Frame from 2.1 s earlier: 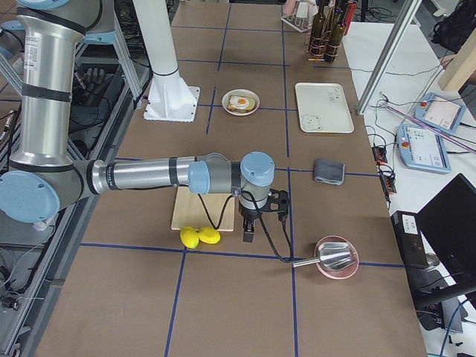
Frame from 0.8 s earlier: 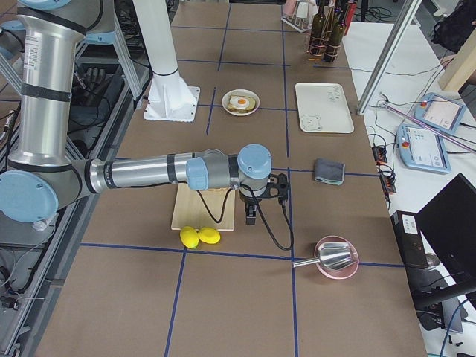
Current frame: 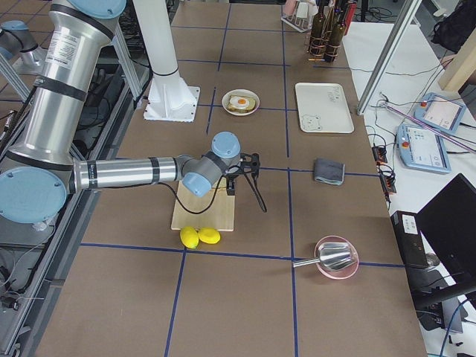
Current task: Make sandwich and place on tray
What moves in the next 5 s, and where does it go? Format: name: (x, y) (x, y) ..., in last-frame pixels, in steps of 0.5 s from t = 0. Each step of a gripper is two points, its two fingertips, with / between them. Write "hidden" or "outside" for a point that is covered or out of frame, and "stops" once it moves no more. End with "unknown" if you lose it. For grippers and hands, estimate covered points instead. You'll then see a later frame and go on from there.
plain bread slice: (215, 184) (215, 184) (215, 184) (215, 183) (215, 183) (218, 174) (228, 149) (238, 124) (239, 100) stops
robot's right gripper: (234, 170)/(233, 191) (221, 169)/(220, 189) (216, 177)/(216, 196) (215, 180)/(214, 195) (214, 184)/(214, 186) (214, 181)/(214, 182) (222, 155)/(222, 156) (236, 118)/(236, 119) (238, 97)/(237, 98) (238, 100)/(237, 101) (241, 100)/(241, 101)

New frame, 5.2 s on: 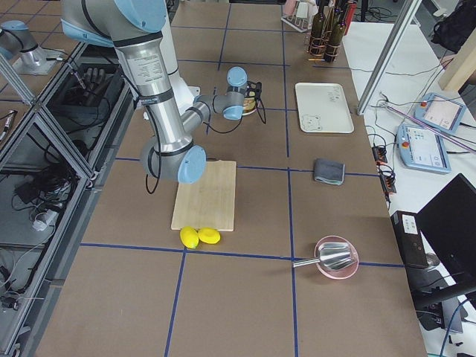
plain bread slice: (241, 97) (241, 97) (241, 97) (241, 97) (241, 97) (241, 97) (241, 97) (241, 97) (243, 96) (246, 94) (252, 93)
bread slice with fried egg: (241, 103) (241, 103) hidden hidden hidden (241, 103) (241, 103) (241, 103) (243, 102) (245, 100) (250, 99)
robot's left gripper: outside outside outside (267, 27)/(266, 30) (253, 63)/(253, 66) (242, 80)/(242, 84) (238, 86)/(238, 89) (240, 89)/(240, 92) (240, 90)/(240, 92) (240, 91)/(240, 91) (244, 88)/(244, 88)
robot's right gripper: (242, 100)/(242, 101) (242, 102)/(242, 103) (244, 95)/(242, 106) (254, 94)/(250, 112) (264, 121)/(259, 139) (262, 142)/(259, 160) (261, 143)/(258, 162) stops

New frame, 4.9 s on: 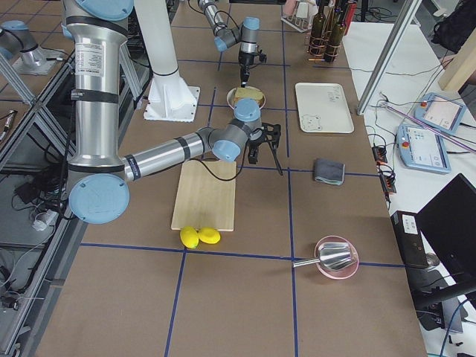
plain bread slice: (248, 93) (274, 91) (298, 89) (307, 91) (316, 94) (320, 96) stops
round white plate: (246, 99) (271, 97) (295, 96) (305, 100) (315, 103) (319, 105) stops
bread slice with fried egg: (247, 99) (272, 97) (296, 96) (306, 100) (316, 103) (320, 105) stops
robot's left gripper: (242, 89)/(242, 89) (255, 82)/(255, 82) (278, 88)/(279, 88) (295, 94)/(296, 94) (299, 97)/(300, 97) (302, 99)/(302, 99) (301, 99)/(303, 98) (290, 90)/(300, 90) (269, 64)/(275, 66) (272, 30)/(270, 35) (275, 2)/(270, 8)
robot's right gripper: (258, 142)/(255, 161) (258, 142)/(255, 161) (258, 143)/(255, 162) (258, 143)/(255, 162) (257, 143)/(254, 162) (257, 144)/(254, 164) (257, 144)/(254, 164) (257, 144)/(254, 164) (256, 157)/(253, 177) (252, 186)/(253, 208) (239, 207)/(243, 231)

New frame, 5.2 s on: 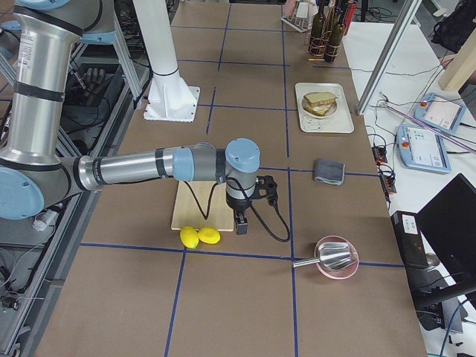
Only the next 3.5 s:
robot's left gripper: outside/(268, 1) outside outside outside outside outside outside outside
robot's right gripper: (235, 207)/(239, 231) (233, 206)/(236, 231) (232, 208)/(234, 233) (231, 209)/(234, 233) (232, 209)/(234, 233) (231, 212)/(233, 236) (233, 213)/(235, 238) (233, 216)/(234, 241)

